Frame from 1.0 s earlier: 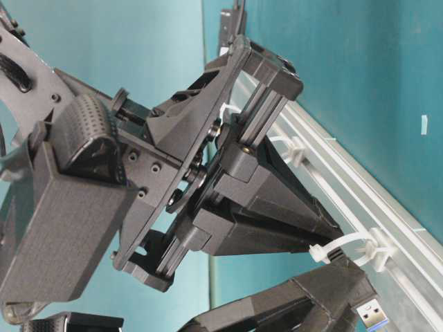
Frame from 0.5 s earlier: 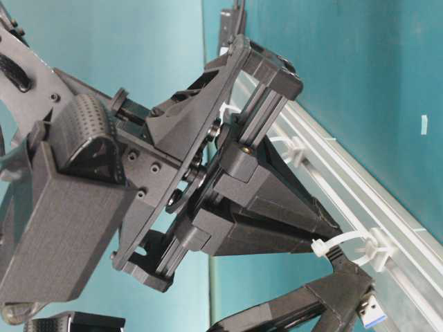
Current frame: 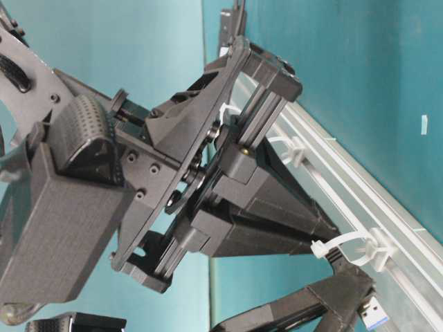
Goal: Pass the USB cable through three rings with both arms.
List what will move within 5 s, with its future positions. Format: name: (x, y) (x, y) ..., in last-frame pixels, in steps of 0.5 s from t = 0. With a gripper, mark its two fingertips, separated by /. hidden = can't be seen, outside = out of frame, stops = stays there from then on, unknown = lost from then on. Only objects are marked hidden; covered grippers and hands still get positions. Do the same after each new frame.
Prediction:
black USB cable: (298, 197) (293, 191) (287, 181) (286, 177) (287, 173) (287, 172) (287, 174) (287, 175) (293, 175) (302, 175) (302, 175)
left gripper: (339, 235)/(332, 247) (322, 220)/(289, 253) (302, 209)/(249, 253) (277, 202)/(228, 234) (252, 198)/(208, 219) (251, 199)/(206, 219) (246, 206)/(201, 224) (241, 213)/(197, 229) (239, 220)/(196, 231) (225, 217)/(186, 225) (148, 187)/(122, 194)

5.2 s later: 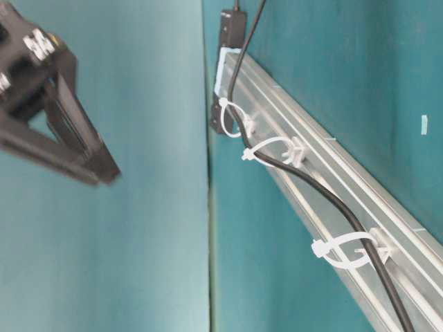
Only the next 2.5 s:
left gripper: (118, 176)/(97, 182) (53, 122)/(39, 133) outside outside outside outside

